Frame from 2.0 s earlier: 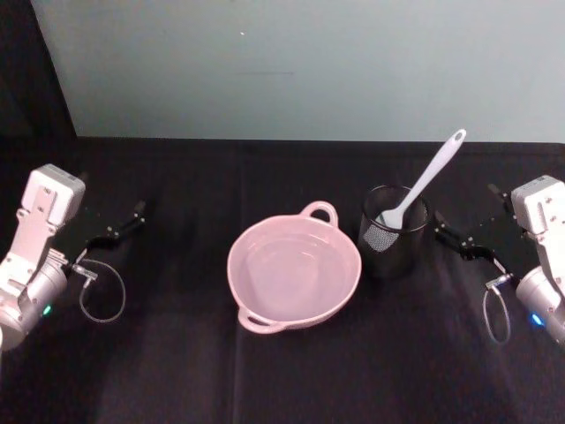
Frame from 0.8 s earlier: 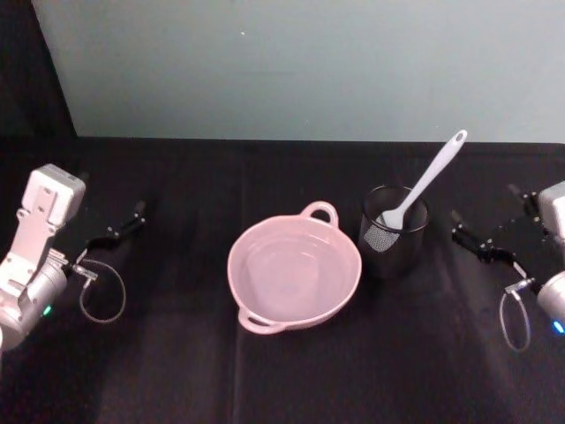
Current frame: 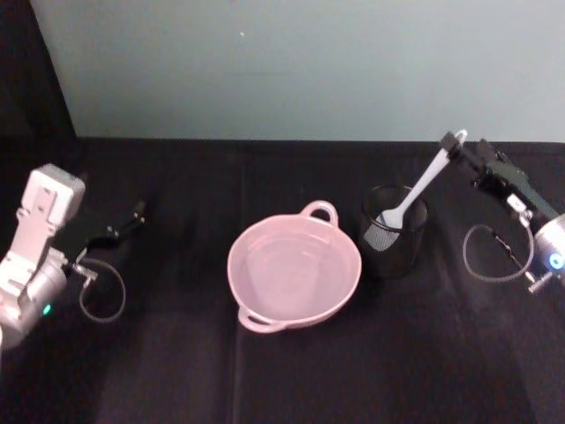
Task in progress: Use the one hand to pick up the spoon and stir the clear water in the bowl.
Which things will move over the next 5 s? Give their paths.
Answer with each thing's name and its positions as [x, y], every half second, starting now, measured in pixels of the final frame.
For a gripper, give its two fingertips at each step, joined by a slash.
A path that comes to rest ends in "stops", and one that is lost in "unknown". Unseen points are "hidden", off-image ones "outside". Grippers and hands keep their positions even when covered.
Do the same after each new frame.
white spatula-shaped spoon: [412, 195] [412, 195] [411, 195] [411, 194] [407, 184] [404, 174] [401, 164] [401, 164] [395, 97] [311, 155] [281, 225]
robot's right gripper: [444, 138]/[477, 144] [432, 135]/[460, 144] [441, 136]/[458, 141] [444, 135]/[448, 136] [419, 121]/[425, 119] [397, 107]/[403, 103] [398, 101]/[404, 97] [398, 101]/[404, 98] [383, 30]/[390, 24] [295, 97]/[301, 91] [264, 180]/[269, 175]

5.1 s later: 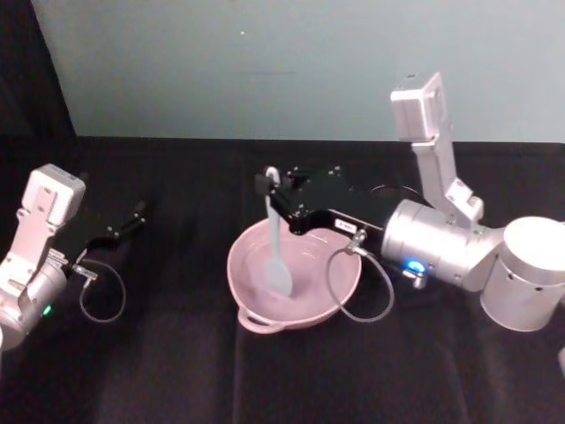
white spatula-shaped spoon: [275, 238] [273, 214] [309, 204] [293, 224] [269, 226] [293, 198] [322, 202] [271, 239] [252, 229] [308, 200] [318, 222]
robot's right gripper: [258, 182]/[263, 177] [258, 156]/[263, 151] [306, 143]/[312, 139] [276, 176]/[282, 171] [232, 174]/[237, 169] [282, 140]/[287, 136] [312, 147]/[318, 143] [254, 185]/[259, 180] [233, 172]/[238, 168] [300, 141]/[305, 137] [305, 165]/[311, 161]

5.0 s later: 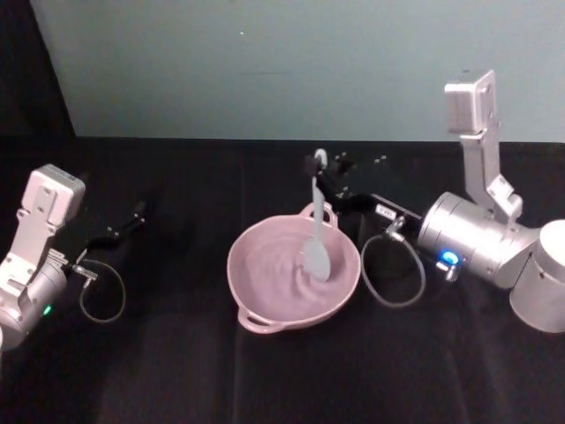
white spatula-shaped spoon: [318, 222] [252, 237] [272, 215] [312, 207] [290, 227] [272, 231] [304, 211] [319, 208] [290, 232] [270, 235] [304, 209]
robot's right gripper: [305, 165]/[311, 161] [236, 179]/[241, 174] [258, 158]/[263, 154] [313, 144]/[318, 140] [269, 179]/[274, 174] [236, 177]/[241, 172] [284, 146]/[289, 142] [320, 145]/[325, 141] [267, 185]/[272, 180] [234, 182]/[239, 177] [290, 149]/[295, 145]

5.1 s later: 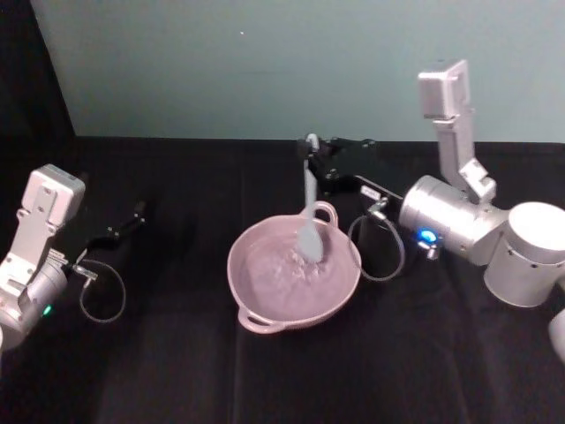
white spatula-shaped spoon: [311, 204] [319, 215] [292, 222] [262, 224] [263, 231] [265, 237] [266, 243] [312, 180] [379, 131] [406, 145] [413, 167]
robot's right gripper: [302, 146]/[308, 143] [309, 159]/[315, 154] [252, 185]/[257, 180] [244, 169]/[249, 165] [312, 141]/[318, 137] [307, 162]/[313, 158] [249, 188]/[255, 183] [285, 130]/[291, 124] [382, 56]/[389, 50] [395, 83]/[401, 79] [418, 101]/[424, 99]

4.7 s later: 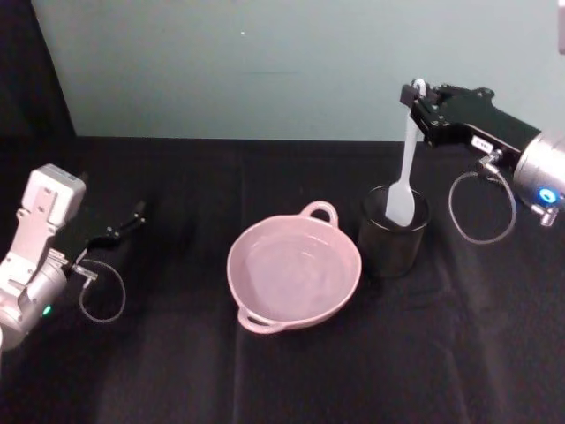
white spatula-shaped spoon: [408, 160] [417, 172] [418, 186] [411, 191] [411, 195] [410, 201] [414, 207] stops
robot's right gripper: [405, 94]/[411, 90] [426, 107]/[432, 105] [438, 120]/[444, 120] [432, 125]/[436, 126] [432, 131]/[436, 131] [433, 139]/[437, 139] [436, 140]/[450, 143] [445, 156]/[477, 162] [474, 189]/[521, 176] [466, 173]/[515, 152] [455, 198]/[501, 178]

